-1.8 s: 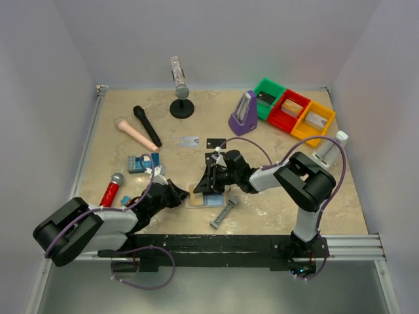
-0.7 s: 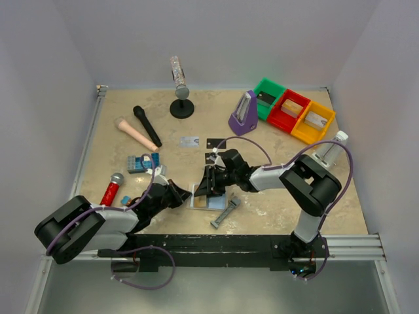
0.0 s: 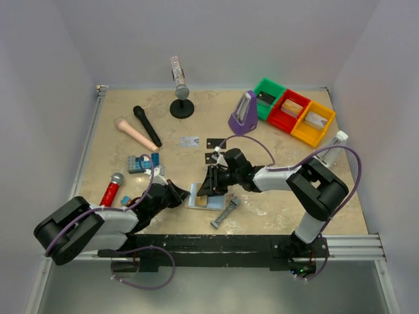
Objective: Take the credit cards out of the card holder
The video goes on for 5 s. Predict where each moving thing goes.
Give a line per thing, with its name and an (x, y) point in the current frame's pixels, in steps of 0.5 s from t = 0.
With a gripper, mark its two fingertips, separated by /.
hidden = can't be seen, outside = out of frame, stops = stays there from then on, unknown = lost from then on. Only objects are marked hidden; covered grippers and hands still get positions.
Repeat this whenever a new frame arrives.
gold credit card: (202, 196) (203, 194) (204, 194) (210, 192) (217, 190) (219, 196) (219, 211) (222, 216) (221, 215) (221, 212) (210, 195)
robot's left gripper: (189, 192)/(189, 192) (188, 192)/(188, 192) (187, 191)/(187, 191) (186, 191)/(186, 191) (184, 188)/(184, 188) (179, 185)/(186, 184) (197, 186)/(202, 193) (206, 197)/(206, 206) (210, 203)/(210, 209) (213, 210)/(213, 210) (198, 191)/(198, 191)
robot's right gripper: (197, 194)/(201, 195) (200, 194)/(202, 194) (203, 195)/(203, 195) (209, 193)/(209, 193) (216, 192)/(216, 192) (218, 186)/(218, 186) (220, 212)/(220, 212) (222, 217)/(222, 217) (221, 217)/(221, 217) (221, 217)/(221, 215) (230, 194)/(235, 184)

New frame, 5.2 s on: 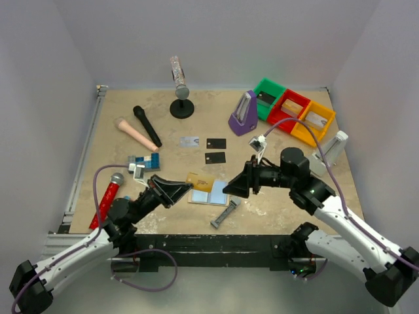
gold credit card: (200, 182) (198, 176) (211, 167) (225, 158) (238, 149) (240, 153) (240, 156) (238, 157) stops
robot's left gripper: (192, 183)/(192, 183) (190, 177)/(190, 177) (191, 177)/(191, 177) (183, 174)/(184, 176) (172, 182)/(179, 182) (170, 188)/(178, 188) (171, 189)/(180, 189) (172, 189)/(180, 189) (172, 190)/(181, 190) (175, 195)/(187, 194) (180, 196)/(191, 195)
robot's right gripper: (223, 189)/(228, 183) (213, 181)/(216, 179) (206, 183)/(207, 182) (226, 169)/(226, 169) (243, 155)/(243, 155) (244, 155)/(244, 155) (243, 157)/(243, 157) (243, 156)/(246, 157) (240, 159)/(249, 161) (223, 184)/(235, 181) (229, 192)/(237, 190)

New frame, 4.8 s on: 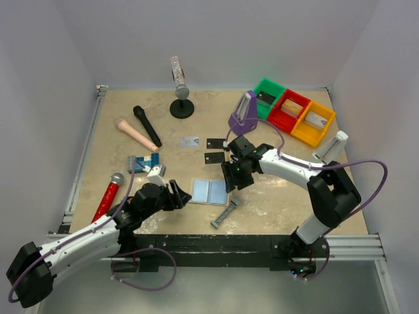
beige card holder with blue sleeves: (209, 192) (204, 193) (199, 194) (198, 195) (197, 196) (196, 196) stops
robot's left gripper: (179, 197)/(190, 196) (180, 193)/(191, 192) (181, 194)/(192, 193) (180, 195)/(192, 192) (179, 197)/(191, 195) (189, 196)/(198, 195) (198, 195)/(206, 195) (189, 187)/(200, 188) (195, 191)/(206, 192) (195, 192)/(206, 193) (190, 193)/(200, 194)
robot's right gripper: (228, 191)/(238, 189) (230, 191)/(230, 191) (221, 190)/(221, 190) (220, 192)/(220, 192) (219, 192)/(219, 192) (218, 193)/(218, 193) (218, 194)/(218, 194) (218, 195)/(218, 195) (210, 191)/(210, 191) (209, 193)/(209, 193) (210, 195)/(210, 194)

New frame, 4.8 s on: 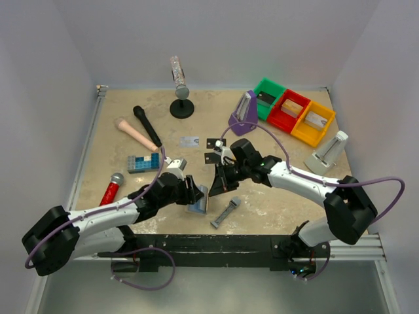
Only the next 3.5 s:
robot's left gripper: (194, 193)/(203, 194) (186, 192)/(197, 192) (189, 199)/(199, 199) (198, 199)/(204, 200) (204, 196)/(204, 196) (197, 193)/(197, 193) (183, 190)/(193, 191) (174, 195)/(187, 196)
robot's right gripper: (210, 195)/(210, 195) (211, 196)/(211, 196) (213, 197)/(213, 197) (213, 197)/(213, 197) (217, 197)/(217, 197) (216, 197)/(216, 197) (214, 193)/(215, 193) (222, 192)/(230, 192)

